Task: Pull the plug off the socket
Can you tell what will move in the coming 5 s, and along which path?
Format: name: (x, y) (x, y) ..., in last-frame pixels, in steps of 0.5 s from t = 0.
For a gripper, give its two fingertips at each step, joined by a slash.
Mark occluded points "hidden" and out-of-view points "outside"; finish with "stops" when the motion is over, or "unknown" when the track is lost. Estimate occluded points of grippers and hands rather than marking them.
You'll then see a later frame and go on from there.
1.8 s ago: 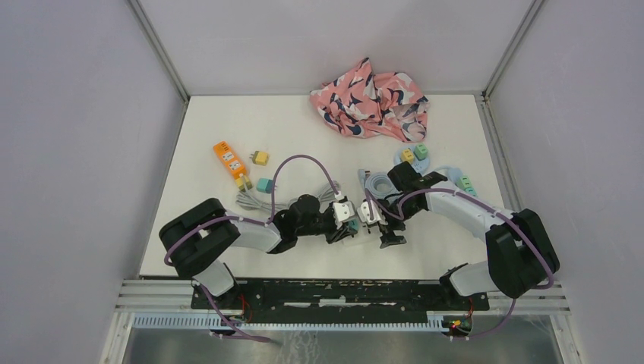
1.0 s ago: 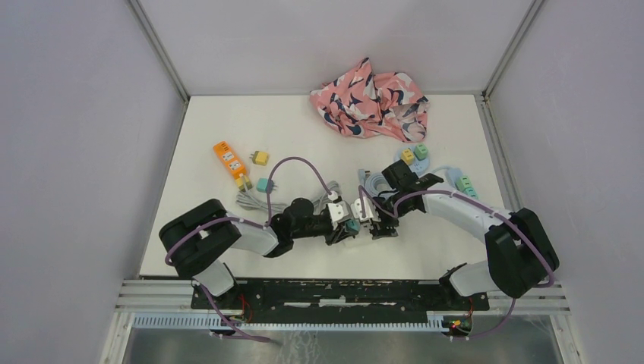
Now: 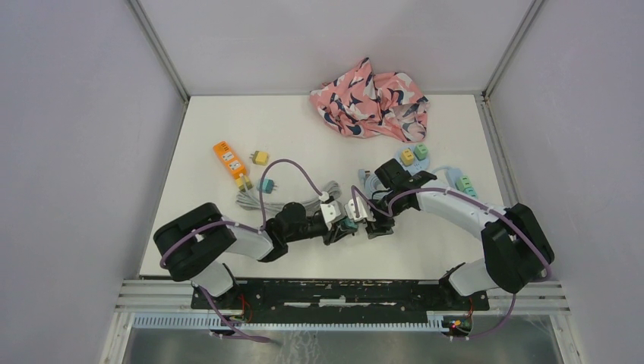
small teal plug: (349, 224) (346, 222) (350, 226) (346, 222) (334, 209) (320, 197) (305, 184) hidden hidden hidden hidden
robot's left gripper: (354, 220)/(357, 228) (352, 218)/(355, 225) (350, 216)/(353, 223) (345, 215)/(348, 222) (343, 201)/(347, 207) (338, 205)/(342, 211) (312, 188)/(317, 190) (290, 180)/(296, 178) (268, 171)/(274, 167) (258, 170)/(263, 165) (254, 174)/(265, 165)

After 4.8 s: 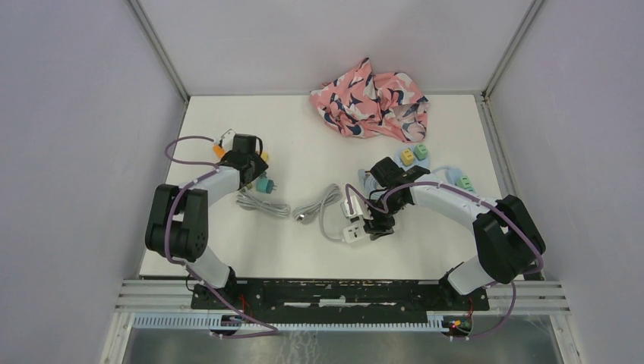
white power strip: (363, 230) (363, 230) (363, 230) (364, 230) (364, 229) (365, 227) (366, 227) (366, 227) (363, 216) (329, 173) hidden
bundled grey cable: (291, 204) (291, 204) (291, 204) (291, 204) (291, 204) (291, 204) (291, 204) (291, 204) (289, 202) (284, 196) (280, 192)
robot's left gripper: (255, 172)/(262, 165) (256, 177)/(270, 165) (277, 171)/(291, 163) (306, 177)/(310, 184) (332, 194)/(341, 216) (334, 203)/(346, 229) (342, 216)/(353, 243) (355, 219)/(363, 242) (356, 220)/(361, 235) (318, 178)/(330, 185) (285, 148)/(298, 143)
robot's right gripper: (371, 237)/(365, 223) (371, 237)/(366, 223) (372, 238)/(366, 224) (372, 238)/(366, 224) (372, 236)/(367, 222) (373, 236)/(367, 222) (373, 236)/(367, 222) (373, 236)/(367, 221) (372, 234)/(367, 220) (373, 216)/(368, 186) (376, 221)/(372, 192)

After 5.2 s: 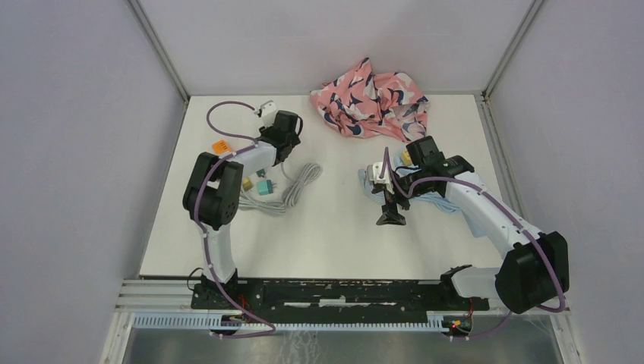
robot's left gripper: (280, 144)/(292, 138) (274, 155)/(294, 145) (275, 146)/(297, 133) (285, 124)/(309, 115) (286, 145)/(309, 153) stops
robot's right gripper: (377, 222)/(373, 193) (378, 220)/(374, 192) (380, 217)/(380, 189) (385, 194)/(392, 170) (388, 159)/(397, 144) (396, 158)/(406, 150) (401, 161)/(411, 154) (401, 162)/(410, 155) (401, 163)/(410, 156) (401, 167)/(411, 157) (392, 188)/(398, 163)

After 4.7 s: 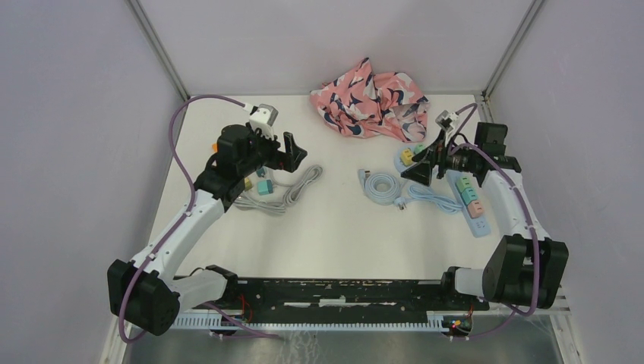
round blue socket: (413, 160) (412, 161) (412, 161) (410, 163) (395, 175) (357, 206) (350, 211) stops
green plug: (421, 152) hidden hidden hidden hidden hidden (353, 203) stops
yellow plug: (408, 157) hidden hidden hidden hidden hidden (340, 213) stops
coiled blue cable: (380, 186) (380, 186) (380, 187) (378, 189) (361, 204) (332, 245) (327, 256) (325, 260) stops
robot's left gripper: (281, 144)/(305, 152) (281, 144)/(305, 152) (280, 143)/(304, 151) (279, 142)/(303, 150) (278, 142)/(303, 150) (273, 140)/(299, 147) (273, 140)/(298, 147) (283, 142)/(306, 148) (306, 167)/(321, 169) (328, 186)/(344, 195) (331, 187)/(346, 196)
robot's right gripper: (401, 173)/(411, 159) (389, 195)/(389, 169) (389, 177)/(399, 158) (382, 185)/(390, 174) (365, 191)/(365, 190) (331, 234)/(331, 232) (341, 230)/(337, 211) (371, 194)/(373, 169) (383, 166)/(393, 150) (385, 174)/(394, 155) (381, 205)/(382, 178)

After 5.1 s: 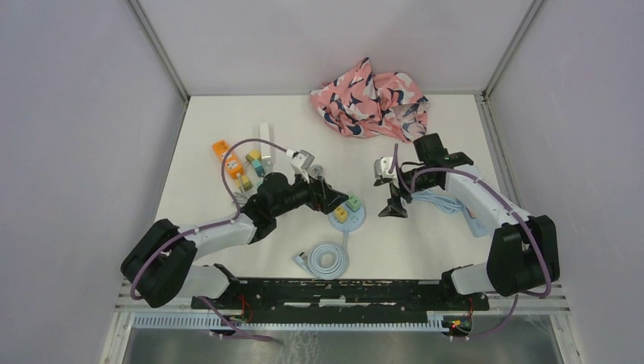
round blue socket: (347, 213) (347, 213) (347, 214) (356, 221) (362, 226) (363, 227) stops
green plug: (353, 203) (353, 203) (354, 204) (363, 212) (369, 217) (370, 217) stops
yellow plug: (340, 213) (340, 213) hidden hidden (354, 223) stops
robot's left gripper: (332, 187)/(348, 196) (334, 200)/(350, 215) (338, 208)/(348, 218) (348, 213)/(353, 223) (355, 219)/(358, 230) stops
robot's right gripper: (379, 213)/(375, 185) (378, 218)/(372, 190) (378, 217)/(373, 190) (375, 221)/(370, 194) (371, 224)/(365, 202) (370, 224)/(366, 212) (372, 226)/(367, 215) stops

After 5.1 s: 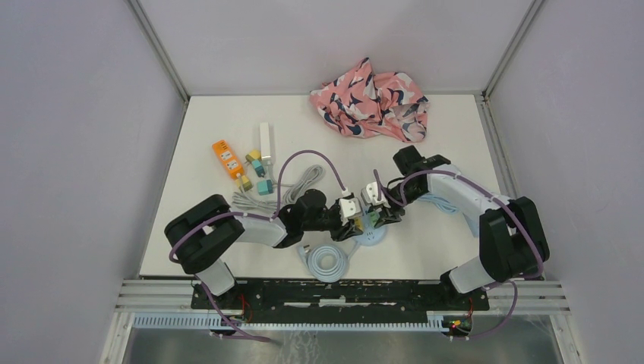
robot's left gripper: (359, 219)/(362, 230) (359, 219)/(362, 230) (360, 218)/(363, 229) (359, 217)/(362, 228) (349, 202)/(361, 224) (335, 185)/(351, 200) (335, 186)/(346, 192) (339, 189)/(344, 194) (348, 194)/(348, 198) (365, 202)/(363, 209) (374, 206)/(371, 213)
robot's right gripper: (373, 226)/(368, 214) (377, 224)/(372, 212) (377, 222)/(373, 210) (372, 222)/(368, 210) (381, 211)/(377, 200) (380, 215)/(375, 204) (379, 215)/(374, 203) (379, 214)/(374, 202) (376, 213)/(371, 200) (374, 214)/(368, 200) (372, 217)/(366, 203)

